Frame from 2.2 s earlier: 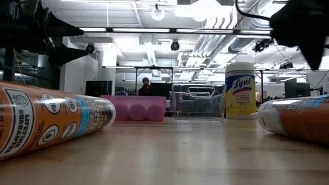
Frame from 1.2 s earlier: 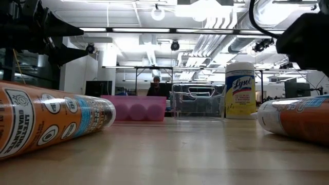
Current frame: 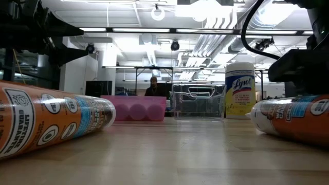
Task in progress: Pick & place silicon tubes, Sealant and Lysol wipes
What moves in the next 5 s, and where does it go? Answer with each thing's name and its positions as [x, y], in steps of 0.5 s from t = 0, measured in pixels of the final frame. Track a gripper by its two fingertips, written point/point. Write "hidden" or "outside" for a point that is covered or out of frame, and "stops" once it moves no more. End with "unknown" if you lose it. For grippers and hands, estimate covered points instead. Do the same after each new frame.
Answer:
orange sealant tube: hidden hidden [279, 80] [245, 66] [206, 51] [185, 57] [178, 72] [177, 82] [177, 86] [178, 87] [180, 87]
orange sealant tube: [302, 119] [303, 119] [304, 119] [300, 120] [293, 120] [289, 121] [285, 122] stops
robot's right gripper: outside outside [268, 90]/[288, 94] [219, 55]/[231, 60] [193, 39]/[203, 40] [174, 49]/[183, 50] [170, 65]/[178, 66] [169, 76]/[177, 77] [169, 80]/[177, 81] [169, 83]/[182, 83] [168, 83]/[181, 82]

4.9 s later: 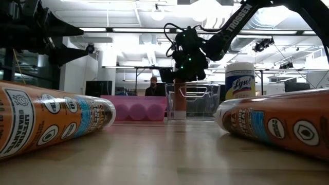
orange sealant tube: [284, 122] [286, 122] [284, 122] [283, 123] [282, 123] [283, 123] [284, 122] [284, 122] [284, 122] [286, 122] [278, 111]
robot's right gripper: [167, 83]/[180, 82] [172, 85]/[185, 83] [173, 83]/[187, 80] [174, 81]/[188, 78] [182, 68]/[198, 68] [207, 52]/[226, 62] [241, 44]/[273, 67] [245, 86]/[292, 105] [237, 125]/[289, 140] [242, 151]/[285, 158] [240, 151]/[267, 155]

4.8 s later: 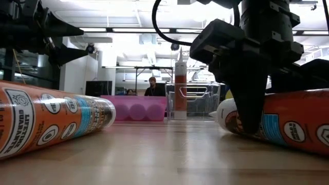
orange sealant tube: [290, 121] [260, 96] [230, 71] [220, 49] [211, 39] [205, 46] [198, 53] [199, 59] [199, 63] [198, 67] [199, 77]
robot's right gripper: [247, 153]/[276, 157] [222, 134]/[245, 140] [179, 61]/[195, 71] [192, 23]/[204, 27] [201, 32]/[212, 33] [197, 45]/[208, 46] [187, 47]/[196, 47] [187, 52]/[196, 53] [191, 54]/[199, 56] [190, 58]/[197, 60] [191, 70]/[199, 72]

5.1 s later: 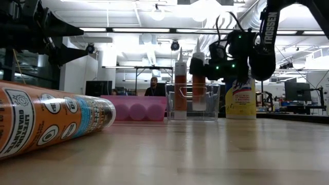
orange sealant tube: [199, 79] [197, 86] [202, 87] stops
robot's right gripper: [191, 71]/[199, 73] [189, 80]/[197, 81] [193, 82]/[204, 82] [190, 82]/[204, 82] [189, 81]/[203, 82] [192, 75]/[206, 75] [195, 66]/[210, 64] [196, 43]/[212, 43] [225, 7]/[242, 15] outside/[252, 2] outside/[252, 1]

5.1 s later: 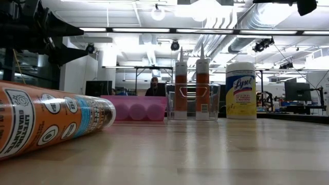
robot's left gripper: [88, 53]/[83, 34] [88, 53]/[83, 33] [88, 53]/[83, 33] [84, 47]/[69, 19] [81, 49]/[69, 15] [86, 39]/[80, 6] [98, 37]/[105, 6] [85, 47]/[107, 21] [67, 69]/[103, 46] [60, 88]/[108, 67] [64, 113]/[116, 98]
robot's right gripper: outside/[252, 1] outside/[252, 1] outside/[252, 1] outside/[252, 1] outside/[252, 1] outside/[253, 0] outside outside outside outside outside

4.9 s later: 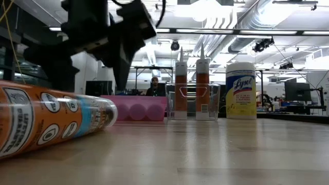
orange sealant tube: [47, 118] [53, 119] [54, 120] [54, 120] [53, 119] [54, 120] [52, 119] [47, 117] [53, 117] [60, 117] [83, 115]
robot's left gripper: [70, 104]/[120, 88] [40, 111]/[100, 96] [40, 115]/[110, 93] [53, 127]/[115, 104] [59, 135]/[117, 113] [30, 138]/[99, 115] [11, 166]/[90, 148] [26, 164]/[63, 157] [19, 174]/[46, 171] [48, 167]/[66, 164] [112, 131]/[127, 124]

